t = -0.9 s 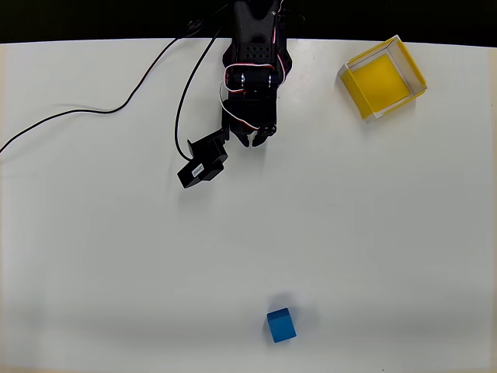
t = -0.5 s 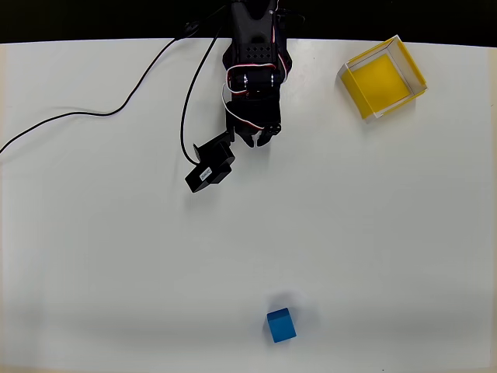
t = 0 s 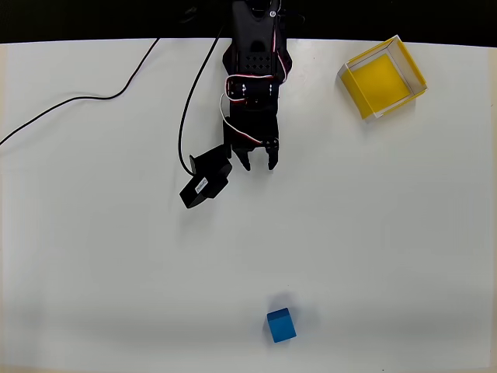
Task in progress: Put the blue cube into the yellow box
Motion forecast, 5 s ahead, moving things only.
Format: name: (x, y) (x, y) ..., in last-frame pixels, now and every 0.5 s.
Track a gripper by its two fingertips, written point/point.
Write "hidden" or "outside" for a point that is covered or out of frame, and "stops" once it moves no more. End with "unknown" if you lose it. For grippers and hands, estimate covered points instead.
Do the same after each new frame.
blue cube: (281, 325) (281, 325) (281, 325) (281, 325) (281, 325) (281, 325) (283, 325) (285, 326) (306, 316) (354, 271) (399, 200)
gripper: (250, 171)/(265, 171) (240, 224)/(269, 225) (237, 277)/(283, 282) (242, 311)/(291, 314) (253, 328)/(301, 329) (262, 328)/(304, 327) (272, 333)/(300, 330) (273, 335)/(293, 332) (280, 336)/(301, 333) (350, 287)/(372, 279) (397, 208)/(418, 199)

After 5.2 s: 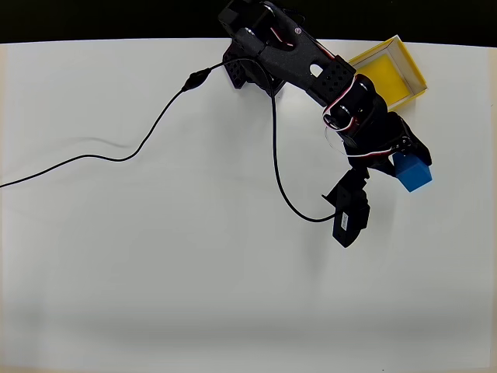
blue cube: (412, 171) (411, 111) (398, 92) (390, 88) (392, 86) stops
gripper: (405, 177)/(426, 167) (402, 109)/(419, 97) (388, 96)/(405, 84) (378, 90)/(394, 78) (373, 87)/(390, 75) (379, 88)/(401, 68) (393, 116)/(399, 109) (312, 175)/(312, 175) (254, 179)/(254, 179) (244, 151)/(244, 151) (245, 145)/(245, 145)

